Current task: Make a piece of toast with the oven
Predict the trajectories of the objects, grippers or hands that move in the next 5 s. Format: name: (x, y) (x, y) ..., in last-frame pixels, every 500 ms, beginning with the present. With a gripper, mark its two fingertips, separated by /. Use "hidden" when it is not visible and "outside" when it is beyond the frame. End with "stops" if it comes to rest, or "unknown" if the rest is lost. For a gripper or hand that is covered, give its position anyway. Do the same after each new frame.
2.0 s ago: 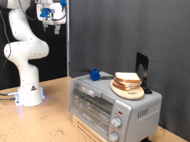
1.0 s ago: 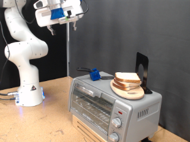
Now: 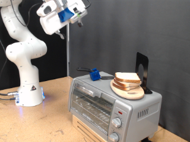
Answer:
gripper: (66, 37)/(79, 28) (67, 43)/(80, 35) (64, 45)/(78, 37) (64, 53)/(77, 45) (64, 54)/(75, 45) (64, 60)/(75, 50) (63, 65)/(75, 57) (65, 79)/(77, 71) (68, 85)/(80, 77) (67, 91)/(79, 84) (67, 92)/(80, 85)

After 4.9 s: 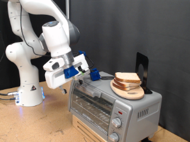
glass oven door: (91, 105) (90, 105) (90, 106) (86, 108) (82, 113) (71, 131) (70, 132) stops
gripper: (67, 92)/(80, 85) (66, 92)/(79, 86) (65, 94)/(78, 87) (57, 99)/(72, 92) (48, 105)/(64, 99) (43, 110)/(60, 104) (38, 112)/(54, 105) (33, 107)/(50, 99) (34, 103)/(51, 94) (35, 81)/(50, 70) (43, 74)/(55, 62)

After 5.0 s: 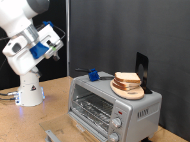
gripper: (43, 74)/(55, 62) (58, 60)/(64, 52) (69, 54)/(71, 46) (82, 43)/(80, 38) (86, 38)/(84, 35) (88, 41)/(86, 38) (91, 54)/(90, 51) (92, 65)/(91, 62) (92, 70)/(91, 67) (92, 73)/(91, 69) (93, 74)/(91, 70)

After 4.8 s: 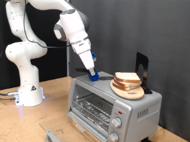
spatula with blue grip block: (96, 75) (96, 75) (96, 75) (96, 75) (96, 75) (96, 74) (96, 68) (95, 63) (87, 63) (75, 65) (73, 67)
gripper: (93, 74)/(91, 70) (93, 74)/(91, 70) (94, 75)/(92, 71) (94, 77)/(92, 72) (95, 76)/(93, 73) (95, 75)/(94, 73) (96, 66)/(95, 63) (93, 65)/(93, 61) (83, 66)/(84, 61) (66, 68)/(69, 64) (67, 70)/(70, 65)

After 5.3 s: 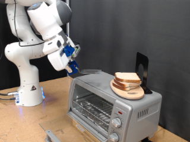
spatula with blue grip block: (77, 68) (81, 68) (83, 68) (86, 70) (90, 71) (92, 70) (94, 70) (94, 69) (93, 69) (93, 71) (93, 72)
gripper: (72, 70)/(74, 66) (76, 71)/(78, 67) (79, 71)/(81, 67) (82, 73)/(84, 69) (85, 73)/(88, 69) (87, 72)/(89, 68) (89, 72)/(92, 69) (89, 72)/(92, 68) (88, 71)/(90, 67) (88, 71)/(90, 67) (88, 74)/(90, 70)

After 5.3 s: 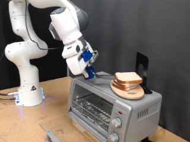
spatula with blue grip block: (93, 73) (97, 73) (102, 73) (106, 74) (110, 75) (110, 74) (109, 70) (100, 66) (94, 64) (83, 65) (67, 68)
slice of white bread: (129, 78) (130, 78) (131, 78) (132, 79) (133, 79) (133, 77) (131, 71) (121, 68) (115, 65) (104, 66) (88, 68)
gripper: (88, 75)/(91, 71) (93, 76)/(95, 72) (99, 76)/(101, 73) (103, 76)/(105, 73) (106, 77)/(108, 74) (107, 77)/(109, 73) (106, 71)/(107, 67) (97, 69)/(99, 65) (89, 66)/(91, 62) (81, 67)/(82, 62) (62, 71)/(64, 67)

